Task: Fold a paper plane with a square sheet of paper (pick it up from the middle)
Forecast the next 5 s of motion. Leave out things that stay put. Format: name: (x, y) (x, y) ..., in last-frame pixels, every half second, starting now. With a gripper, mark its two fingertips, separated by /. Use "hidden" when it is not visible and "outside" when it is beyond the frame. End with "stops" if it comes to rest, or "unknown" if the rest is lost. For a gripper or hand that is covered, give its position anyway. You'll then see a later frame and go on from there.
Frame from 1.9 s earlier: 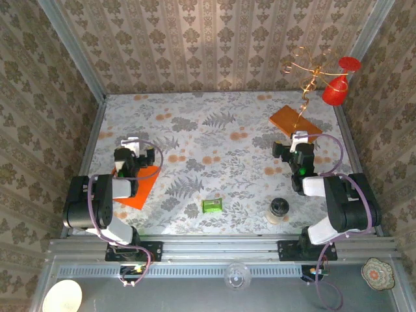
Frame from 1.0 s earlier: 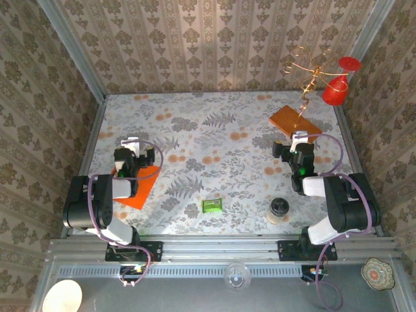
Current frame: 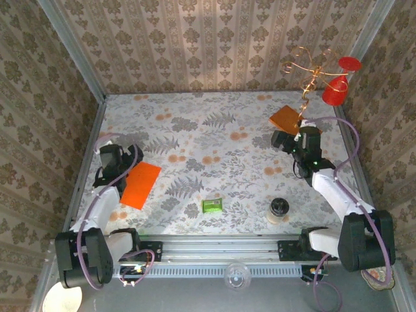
orange square paper: (133, 183) (133, 183) (141, 179) (182, 161) (210, 162) (215, 163) (215, 163) (215, 163) (214, 162) (212, 161) (210, 162)
robot's left gripper: (116, 162)/(134, 149) (130, 178)/(141, 166) (135, 171)/(144, 162) (181, 153)/(190, 148) (222, 159)/(230, 157) (190, 149)/(198, 145) (199, 165)/(203, 163) (198, 166)/(201, 165) (200, 164)/(203, 162) (200, 161)/(209, 152) (199, 162)/(209, 153)
robot's right gripper: (279, 133)/(301, 140) (251, 136)/(272, 140) (246, 139)/(266, 143) (246, 137)/(264, 141) (253, 139)/(270, 146) (231, 146)/(237, 148) (228, 155)/(232, 156) (228, 157)/(232, 158) (223, 158)/(227, 159) (220, 159)/(224, 160) (215, 160)/(218, 162)

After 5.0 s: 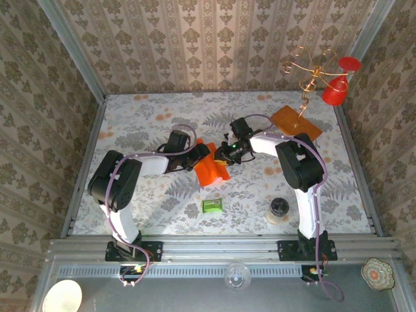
orange square paper: (210, 162) (208, 165) (203, 150) (211, 137) (211, 138) (214, 140) (228, 144) (228, 154) (226, 160) stops
robot's left gripper: (199, 162)/(209, 153) (199, 163)/(204, 159) (199, 143)/(203, 140) (208, 131)/(210, 128) (204, 134)/(206, 131) (202, 135)/(206, 131) (180, 153)/(190, 142) (182, 157)/(194, 146) (204, 165)/(216, 158) (214, 165)/(224, 161) (217, 163)/(226, 160)
robot's right gripper: (215, 160)/(218, 162) (215, 161)/(219, 163) (228, 135)/(236, 142) (214, 135)/(221, 141) (219, 133)/(222, 136) (221, 135)/(221, 135) (240, 129)/(240, 129) (221, 145)/(221, 145) (227, 156)/(228, 156) (233, 156)/(233, 157) (236, 157)/(237, 157)

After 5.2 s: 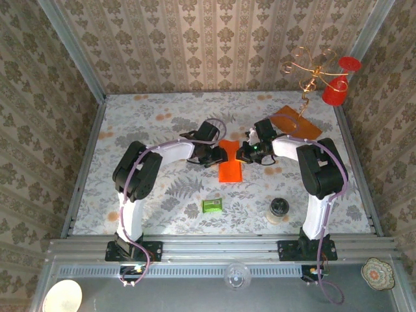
robot's left gripper: (217, 163)/(225, 161) (217, 164)/(223, 162) (216, 165)/(224, 163) (216, 165)/(224, 163) (216, 166)/(224, 163) (216, 166)/(224, 163) (217, 164)/(225, 161) (228, 148)/(231, 147) (232, 163)/(232, 163) (223, 164)/(223, 164) (222, 155)/(223, 155)
robot's right gripper: (237, 158)/(237, 158) (243, 155)/(246, 157) (246, 154)/(250, 156) (246, 154)/(249, 156) (240, 155)/(243, 157) (234, 159)/(236, 160) (237, 163)/(238, 164) stops

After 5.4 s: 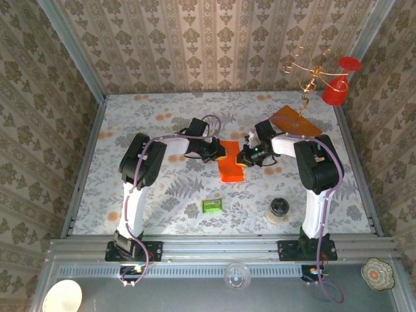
robot's left gripper: (226, 156)/(226, 156) (212, 150)/(212, 149) (226, 162)/(227, 161) (218, 154)/(218, 154) (223, 152)/(223, 152) (216, 149)/(216, 149) (227, 150)/(228, 150) (216, 140)/(216, 140) (217, 143)/(217, 143) (227, 166)/(228, 166) (214, 172)/(214, 172)

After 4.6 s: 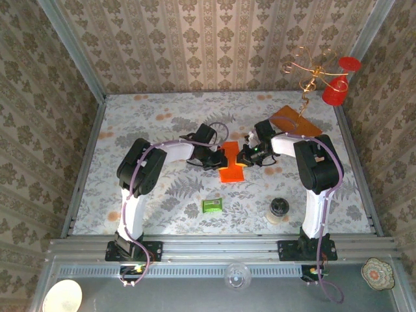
robot's left gripper: (227, 167)/(227, 167) (215, 171)/(215, 170) (229, 173)/(229, 173) (219, 183)/(219, 183) (213, 171)/(213, 171) (218, 155)/(221, 155) (215, 159)/(218, 158) (216, 159)/(219, 158) (216, 159)/(219, 158) (216, 159)/(219, 158) (219, 153)/(222, 152)
robot's right gripper: (238, 164)/(239, 164) (238, 164)/(239, 164) (238, 164)/(239, 164) (238, 164)/(239, 164) (235, 162)/(236, 162) (237, 159)/(241, 161) (240, 175)/(246, 179) (235, 176)/(240, 179) (235, 176)/(239, 178) (236, 174)/(238, 175) (239, 175)/(240, 176)

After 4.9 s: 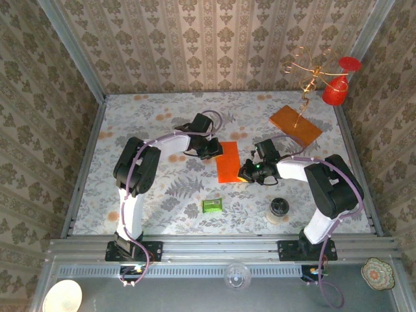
robot's left gripper: (219, 155)/(221, 154) (219, 155)/(220, 155) (219, 155)/(219, 155) (219, 155)/(220, 155) (219, 155)/(220, 155) (220, 155)/(220, 155) (220, 155)/(220, 155) (220, 155)/(220, 155) (219, 155)/(220, 155) (205, 145)/(207, 144) (206, 149)/(207, 148)
robot's right gripper: (239, 176)/(240, 176) (239, 173)/(239, 174) (230, 162)/(231, 162) (223, 159)/(224, 160) (225, 163)/(225, 163) stops

